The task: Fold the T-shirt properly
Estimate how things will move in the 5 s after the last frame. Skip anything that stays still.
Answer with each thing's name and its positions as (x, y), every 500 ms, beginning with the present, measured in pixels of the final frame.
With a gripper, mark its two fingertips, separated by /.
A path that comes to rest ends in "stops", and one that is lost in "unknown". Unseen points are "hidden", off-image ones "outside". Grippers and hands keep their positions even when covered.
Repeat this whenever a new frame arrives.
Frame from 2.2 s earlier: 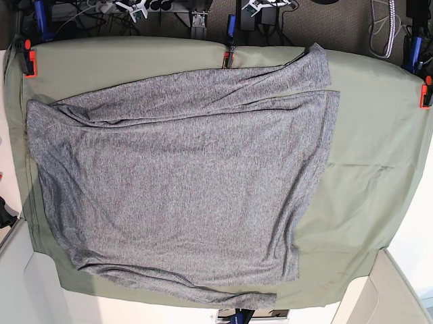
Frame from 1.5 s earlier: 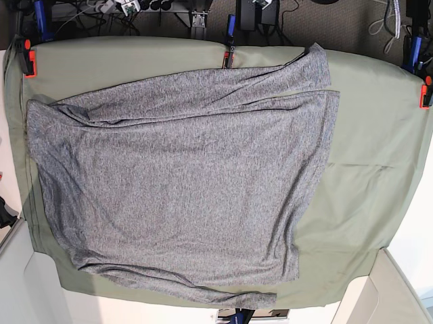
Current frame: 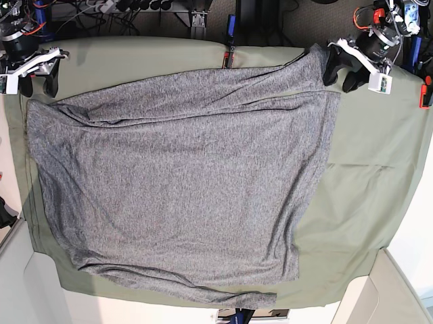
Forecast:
robot's left gripper: (339, 84)/(319, 78) (323, 71)/(306, 64) (322, 68)/(304, 60) (314, 64)/(313, 64) (315, 67)/(314, 67) (315, 67)/(314, 66) (315, 67)/(314, 66) (315, 68)/(314, 67) (315, 70)/(314, 69) (315, 70)/(314, 69) (315, 73)/(314, 73)
robot's right gripper: (48, 96)/(28, 96) (41, 98)/(21, 98) (34, 111)/(16, 107) (34, 104)/(17, 100) (34, 103)/(17, 99) (34, 113)/(17, 107) (39, 113)/(26, 109) (37, 119)/(28, 117) (38, 122)/(28, 120) (45, 119)/(35, 117) (42, 120)/(27, 116)

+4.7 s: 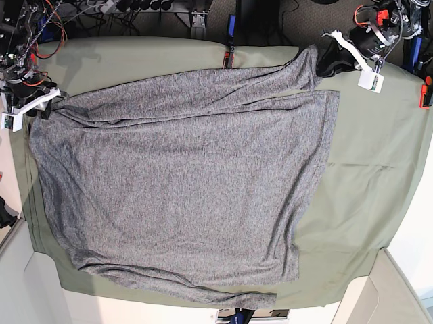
grey long-sleeved T-shirt: (181, 178) (181, 178) (180, 186) (179, 194) (179, 195) (179, 195) (179, 197) (179, 199) (179, 209) (178, 216) (177, 220)
robot's left gripper: (315, 70)/(314, 70) (315, 73)/(314, 73) (346, 102)/(345, 102) (334, 151)/(333, 150) (354, 138)/(338, 133) (342, 105)/(326, 100) (320, 104)/(304, 97) (324, 108)/(322, 107) (350, 146)/(348, 145) (335, 176)/(334, 175) (328, 195)/(326, 195)
robot's right gripper: (41, 118)/(31, 116) (46, 117)/(35, 113) (28, 127)/(27, 127) (26, 139)/(25, 139) (26, 137)/(25, 136) (28, 137)/(27, 136) (28, 137)/(27, 136) (28, 136)/(27, 136) (23, 166)/(22, 165) (29, 171)/(28, 171) (33, 189)/(32, 189)

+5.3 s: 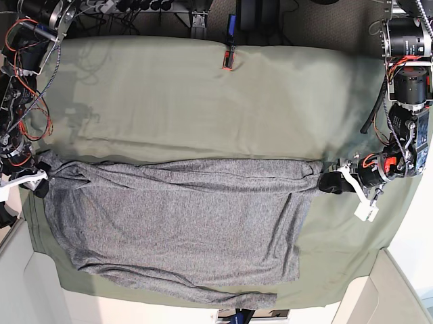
grey long-sleeved T-shirt: (176, 222) (176, 222) (176, 222) (176, 222) (176, 223) (179, 219) (188, 198) (195, 167) (194, 154) (191, 151) (191, 151)
robot's left gripper: (328, 187)/(319, 184) (335, 169)/(327, 167) (315, 157)/(306, 155) (315, 164)/(301, 163) (312, 180)/(298, 180) (312, 184)/(310, 183) (347, 155)/(345, 154) (360, 108)/(359, 108) (363, 105)/(358, 104) (370, 104)/(362, 102) (391, 147)/(383, 146)
robot's right gripper: (40, 195)/(28, 188) (13, 186)/(1, 174) (35, 165)/(23, 153) (48, 177)/(38, 165) (49, 178)/(39, 166) (61, 174)/(59, 173) (41, 152)/(40, 151) (45, 99)/(43, 98) (43, 92)/(42, 92) (26, 100)/(16, 95) (1, 155)/outside

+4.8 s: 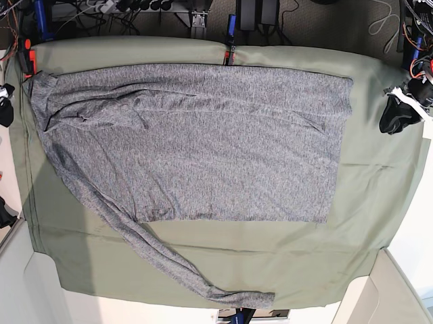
grey long-sleeved T-shirt: (191, 151) (191, 151) (191, 151) (191, 151) (191, 151) (191, 151) (191, 151) (191, 151) (191, 149) (190, 139) (188, 129)
robot's left gripper: (387, 130)/(379, 129) (357, 162)/(348, 158) (340, 198)/(325, 193) (346, 211)/(331, 210) (340, 202)/(325, 200) (335, 203)/(320, 201) (333, 229)/(318, 227) (312, 210)/(309, 209) (320, 210)/(319, 210) (338, 190)/(337, 189) (339, 172)/(329, 166)
robot's right gripper: (4, 126)/outside (33, 206)/(19, 202) (56, 222)/(43, 216) (81, 210)/(68, 204) (101, 211)/(88, 205) (96, 206)/(95, 205) (97, 206)/(96, 205) (97, 206)/(96, 206) (84, 207)/(83, 207) (56, 179)/(55, 179) (60, 166)/(52, 166)

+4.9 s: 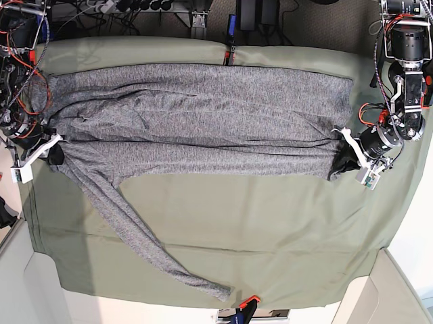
robot's left gripper: (334, 169)/(333, 168) (339, 173)/(327, 167) (339, 169)/(327, 163) (338, 171)/(326, 165) (338, 172)/(326, 166) (338, 199)/(326, 193) (340, 187)/(321, 177) (356, 221)/(335, 215) (359, 190)/(337, 181) (361, 183)/(337, 173) (344, 216)/(321, 210)
robot's right gripper: (57, 165)/(56, 165) (70, 210)/(55, 207) (139, 215)/(121, 220) (126, 216)/(108, 220) (112, 219)/(112, 219) (129, 215)/(128, 216) (153, 187)/(152, 187) (163, 184)/(162, 184) (169, 182)/(168, 182) (169, 180)/(169, 181) (189, 170)/(189, 170)

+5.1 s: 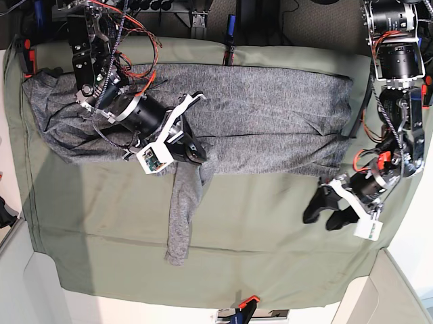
robot's left gripper: (327, 223)/(304, 216) (230, 226)/(207, 213) (191, 225)/(167, 215) (205, 223)/(180, 213) (190, 210)/(188, 210) (232, 213)/(231, 213) (261, 212)/(239, 199) (248, 217)/(228, 208) (253, 215)/(251, 214) (298, 183)/(296, 181) (326, 146)/(304, 134)
robot's right gripper: (195, 166)/(194, 166) (158, 173)/(135, 182) (69, 181)/(47, 180) (70, 174)/(49, 173) stops

